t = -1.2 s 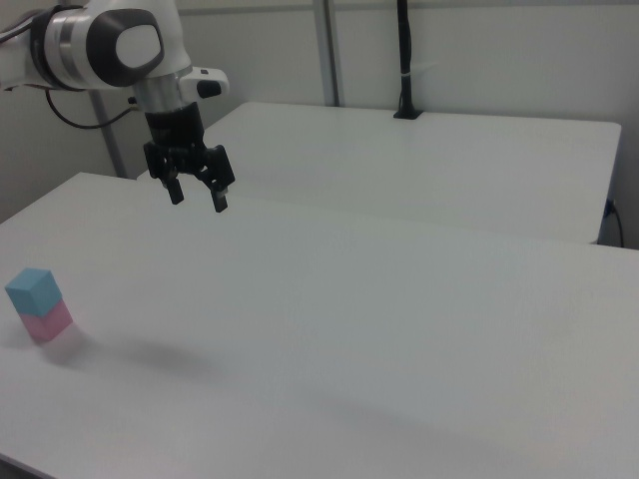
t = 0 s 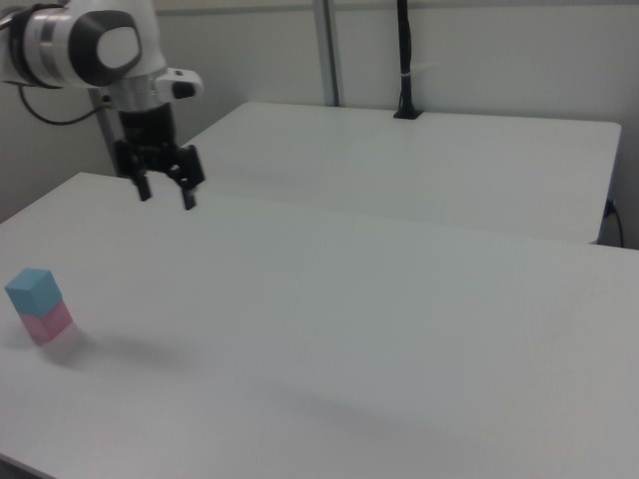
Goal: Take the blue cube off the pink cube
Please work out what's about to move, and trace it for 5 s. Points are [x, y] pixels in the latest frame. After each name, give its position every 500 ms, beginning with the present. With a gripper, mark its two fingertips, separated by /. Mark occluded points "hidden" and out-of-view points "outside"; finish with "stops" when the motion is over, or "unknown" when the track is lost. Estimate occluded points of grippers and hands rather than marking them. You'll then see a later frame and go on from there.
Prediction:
blue cube: [34, 291] [34, 291] [37, 288] [40, 284] [55, 279] [131, 263] [163, 281] [170, 317] [177, 347] stops
gripper: [195, 209]/[154, 202] [87, 217]/[46, 213] [46, 272]/[5, 270] [43, 297]/[8, 298] [53, 288]/[30, 288] [125, 267]/[100, 267] [200, 280]/[173, 280] [186, 333]/[156, 332] [190, 358]/[162, 356] [198, 354]/[155, 350] [203, 260]/[161, 257]

